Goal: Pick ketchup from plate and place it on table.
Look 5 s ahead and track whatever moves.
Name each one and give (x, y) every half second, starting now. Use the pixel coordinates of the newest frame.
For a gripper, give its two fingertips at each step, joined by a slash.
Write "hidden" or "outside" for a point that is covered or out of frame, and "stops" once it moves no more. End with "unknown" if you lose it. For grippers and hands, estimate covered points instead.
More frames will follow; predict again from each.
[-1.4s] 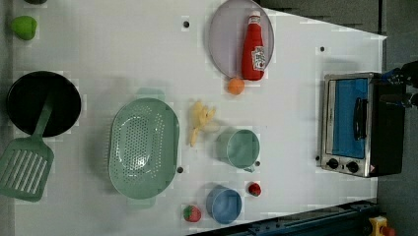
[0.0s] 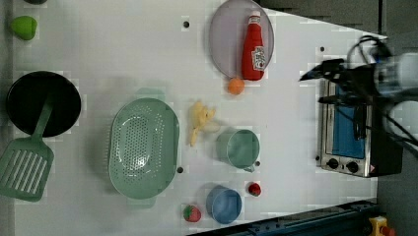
red ketchup bottle: (253, 50) (253, 50) (253, 48) (253, 46) (253, 42) (254, 38) (291, 36) (365, 38) (360, 85) (310, 125) (289, 128)
black two-finger gripper: (300, 80)/(319, 100) (267, 78)/(287, 91) (255, 67)/(272, 76) (248, 57)/(261, 61) (243, 54)/(256, 57) (240, 50)/(253, 53) (275, 48)/(283, 55) (343, 48)/(348, 55) (340, 95)/(346, 99) (294, 134)/(303, 134) (282, 131)/(297, 135)

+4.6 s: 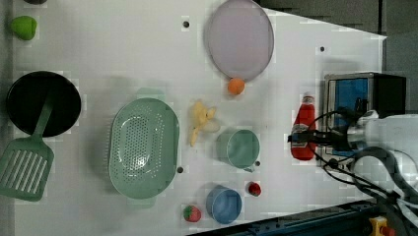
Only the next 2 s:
red ketchup bottle: (304, 130) (287, 128) (274, 127) stops
black two-finger gripper: (288, 138)/(298, 138) (282, 130)/(296, 135) (290, 120)/(308, 131) (348, 109)/(365, 131) (394, 113)/(409, 141)

